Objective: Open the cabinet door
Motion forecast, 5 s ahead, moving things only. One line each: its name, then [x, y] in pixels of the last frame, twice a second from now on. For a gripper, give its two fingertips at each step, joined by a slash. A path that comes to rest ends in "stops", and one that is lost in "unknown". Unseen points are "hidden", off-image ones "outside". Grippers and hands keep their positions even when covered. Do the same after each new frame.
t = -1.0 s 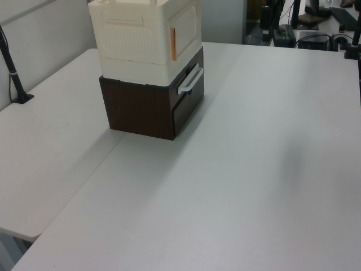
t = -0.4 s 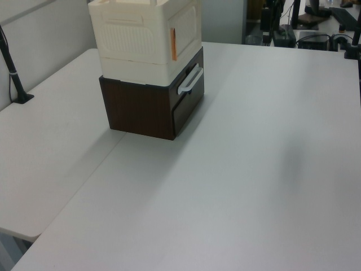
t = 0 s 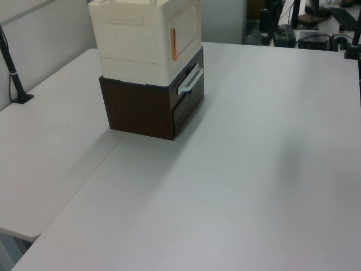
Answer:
cream cabinet door with orange handle: [184, 31] [184, 31] [184, 31] [184, 31] [184, 31] [184, 31] [185, 31] [193, 32] [208, 31] [218, 29] [223, 28]
gripper: [275, 30]/[267, 42] [247, 33]/[239, 45] [212, 29]/[200, 37] [193, 26]/[181, 35] [183, 30]/[172, 41] [177, 36]/[170, 44] [175, 40]/[173, 42] [194, 41]/[191, 45] [234, 26]/[225, 39] [246, 1]/[237, 13] [231, 9]/[222, 20]

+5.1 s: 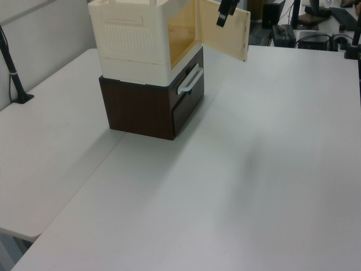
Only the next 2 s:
cream cabinet door with orange handle: [224, 28] [233, 23] [236, 17] stops
gripper: [230, 12]/[221, 23] [242, 17]/[232, 28] [251, 29]/[243, 41] [261, 40]/[254, 53] [269, 37]/[262, 50]

